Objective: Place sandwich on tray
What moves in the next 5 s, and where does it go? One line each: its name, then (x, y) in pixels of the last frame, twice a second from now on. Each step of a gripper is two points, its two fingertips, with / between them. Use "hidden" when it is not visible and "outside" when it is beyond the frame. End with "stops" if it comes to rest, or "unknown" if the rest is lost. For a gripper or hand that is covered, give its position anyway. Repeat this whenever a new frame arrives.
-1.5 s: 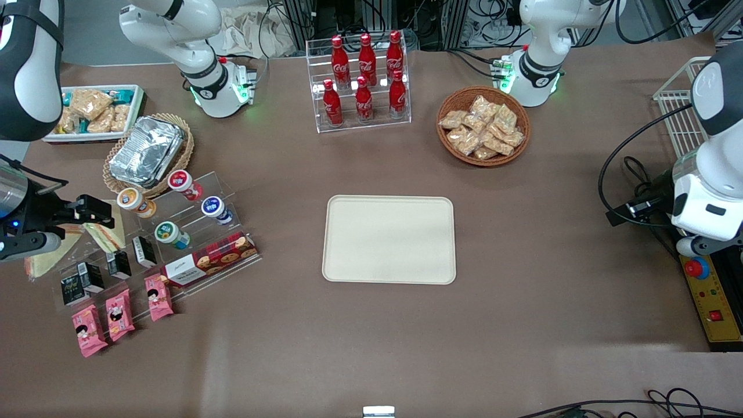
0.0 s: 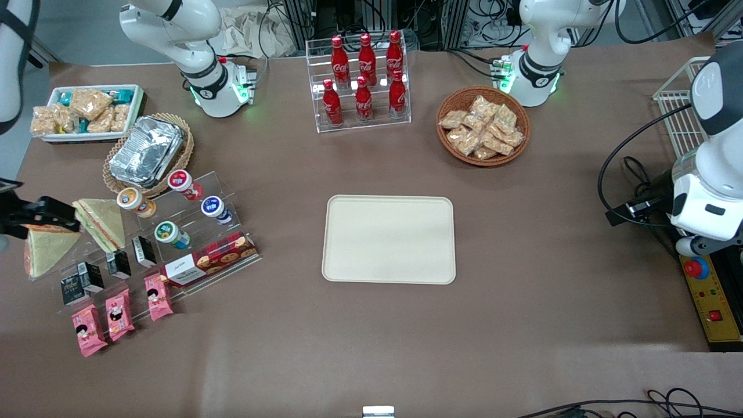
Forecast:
wrapped triangular sandwich: (46, 247) (46, 247) (46, 247) (46, 247) (46, 247) (46, 247) (46, 247) (43, 248) (35, 248) (46, 246) (122, 237)
gripper: (32, 234)/(79, 227) outside/(22, 223) outside outside (11, 222)/(41, 232) (29, 223)/(57, 232) (34, 226)/(60, 234) (35, 230)/(60, 238) (41, 234)/(54, 237) (12, 233)/(26, 234) (52, 229)/(67, 225)

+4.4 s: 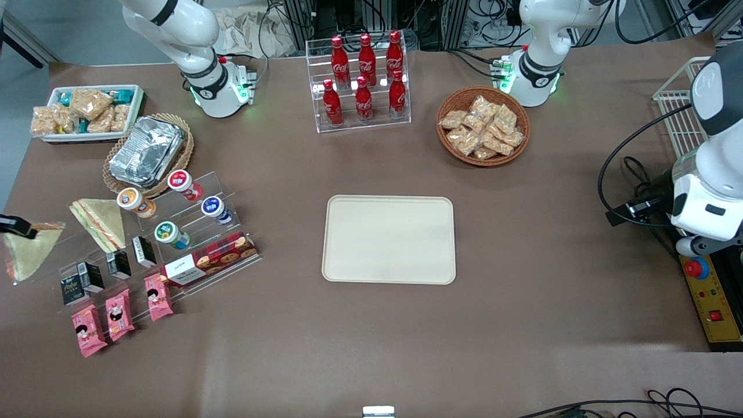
wrapped triangular sandwich: (29, 248) (105, 239) (180, 230) (258, 233) (338, 246) (366, 246) (389, 247) (386, 253) (383, 256) stops
gripper: (20, 234)/(34, 235) (33, 229)/(48, 227) (141, 219)/(155, 210) (250, 209)/(261, 196) (315, 231)/(322, 218) (345, 250)/(347, 237) (373, 246)/(373, 234) (372, 252)/(371, 240) (369, 259)/(368, 247) (372, 264)/(369, 243) (349, 270)/(354, 238)

